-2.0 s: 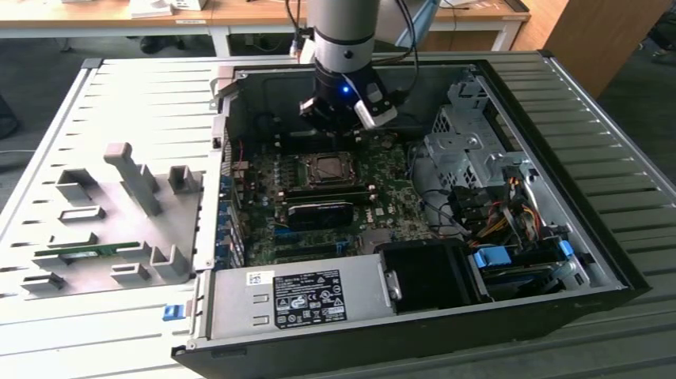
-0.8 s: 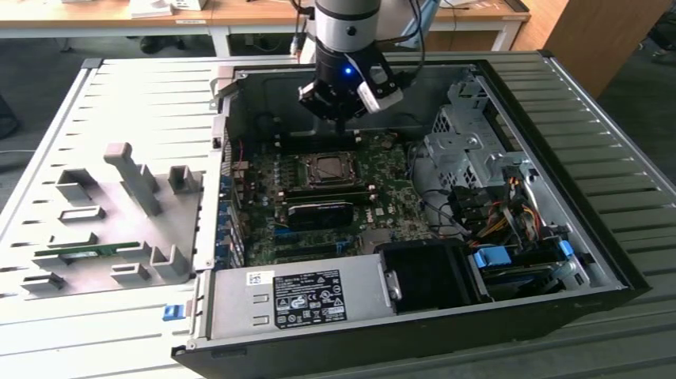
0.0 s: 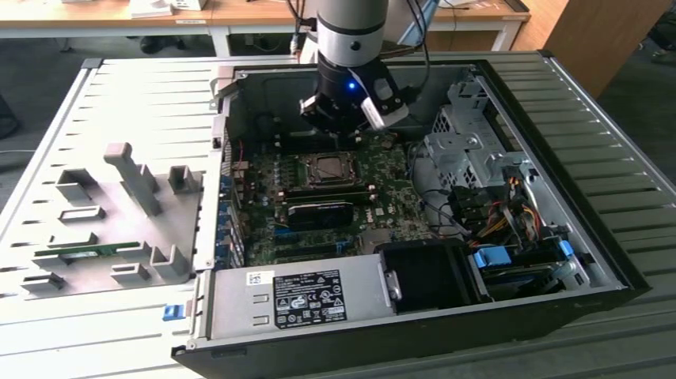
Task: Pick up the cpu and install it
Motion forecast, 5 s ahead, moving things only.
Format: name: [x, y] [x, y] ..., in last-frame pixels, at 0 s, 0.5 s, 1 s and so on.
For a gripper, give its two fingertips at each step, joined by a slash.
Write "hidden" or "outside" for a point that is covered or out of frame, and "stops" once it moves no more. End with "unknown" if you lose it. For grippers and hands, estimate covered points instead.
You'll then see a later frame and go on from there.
gripper: [344, 151]/[344, 151] [343, 157]/[343, 157] [343, 164]/[343, 164] [344, 169]/[343, 169] [340, 171]/[340, 171] [336, 175]/[335, 175] [330, 178]/[330, 178] [328, 181]/[328, 181] [328, 183]/[328, 183] stops

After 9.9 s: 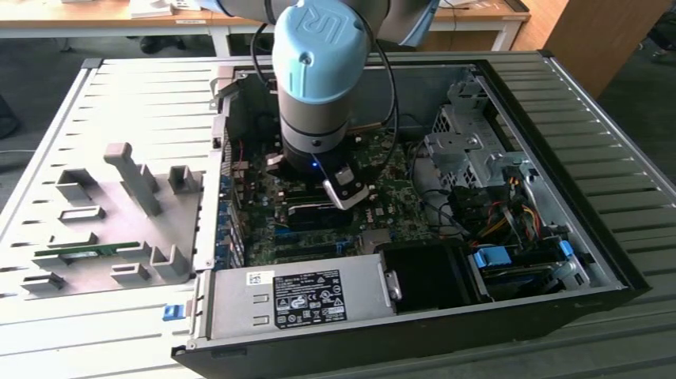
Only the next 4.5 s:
gripper: [313, 191]/[313, 191] [313, 191]/[312, 191] [312, 191]/[311, 191] [309, 191]/[309, 191] [308, 191]/[308, 192] [308, 192]/[307, 192] [307, 190]/[307, 190] [307, 187]/[307, 187] [307, 182]/[306, 182] [306, 176]/[306, 176]

